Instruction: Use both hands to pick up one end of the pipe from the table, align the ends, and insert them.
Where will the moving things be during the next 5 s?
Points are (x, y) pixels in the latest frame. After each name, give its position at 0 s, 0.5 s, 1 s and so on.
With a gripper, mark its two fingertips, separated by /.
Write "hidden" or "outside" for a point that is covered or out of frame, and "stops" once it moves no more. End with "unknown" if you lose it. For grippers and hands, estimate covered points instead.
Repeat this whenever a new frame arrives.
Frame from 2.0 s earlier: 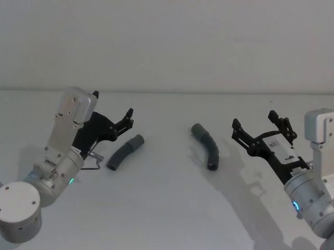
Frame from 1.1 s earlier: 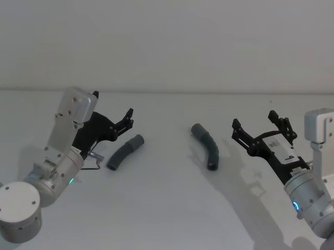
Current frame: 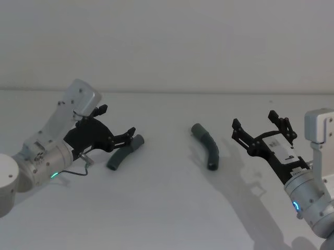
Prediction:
left gripper: (106, 106)/(134, 128) (110, 111)/(136, 134) (111, 118)/(136, 140) (114, 121)/(138, 143) (117, 124)/(140, 146) (120, 126)/(142, 147) (120, 128)/(142, 148) (123, 131)/(138, 145) (125, 134)/(134, 142) stops

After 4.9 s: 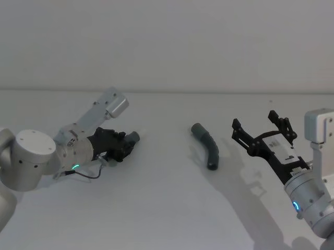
gray corrugated hose: (207, 145) (207, 145) (207, 145) (207, 145) (207, 145) (207, 145) (206, 145) (205, 145) (204, 146) (201, 147) (199, 147)
right gripper: (235, 120)/(272, 111) (231, 122)/(267, 113) (217, 133)/(249, 121) (209, 140)/(237, 124) (202, 142)/(229, 126) (194, 142)/(221, 129) (186, 141)/(213, 132) (185, 143)/(212, 134) (186, 143)/(210, 136) (190, 142)/(206, 137) (194, 142)/(203, 137)

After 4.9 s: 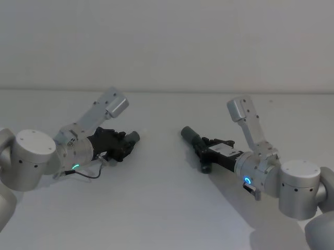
gray hose with white connector: (123, 145) (123, 144) (123, 140) (123, 124) (121, 116) (119, 113) (118, 115) (121, 121) (123, 128) (124, 130) (125, 132)
gray corrugated hose: (199, 148) (199, 145) (201, 138) (207, 116) (215, 109) (219, 114) (216, 124) (213, 134) (209, 144) (208, 144) (206, 145)
left gripper: (125, 134)/(134, 142) (125, 133)/(134, 141) (125, 128)/(134, 137) (126, 113)/(135, 122) (126, 104)/(134, 115) (126, 101)/(133, 113) (127, 102)/(133, 117) (131, 108)/(134, 124) (134, 115)/(136, 131) (135, 117)/(137, 133) (136, 120)/(138, 136)
right gripper: (194, 143)/(203, 138) (195, 140)/(204, 135) (197, 133)/(205, 128) (203, 112)/(212, 106) (209, 106)/(218, 97) (212, 112)/(220, 101) (208, 123)/(214, 111) (204, 133)/(209, 120) (200, 144)/(204, 130) (199, 144)/(202, 131) (197, 145)/(200, 132)

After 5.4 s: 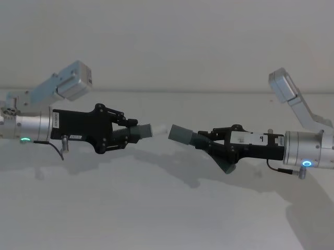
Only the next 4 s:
gray hose with white connector: (126, 134) (127, 134) (128, 134) (129, 134) (130, 133) (130, 136) (130, 138) (129, 139) (129, 140)
left gripper: (137, 122)/(139, 137) (138, 121)/(140, 137) (139, 121)/(141, 137) (140, 121)/(142, 137) (141, 121)/(143, 136) (142, 123)/(144, 138) (142, 126)/(143, 141) (142, 128)/(143, 143) (142, 129)/(143, 145)

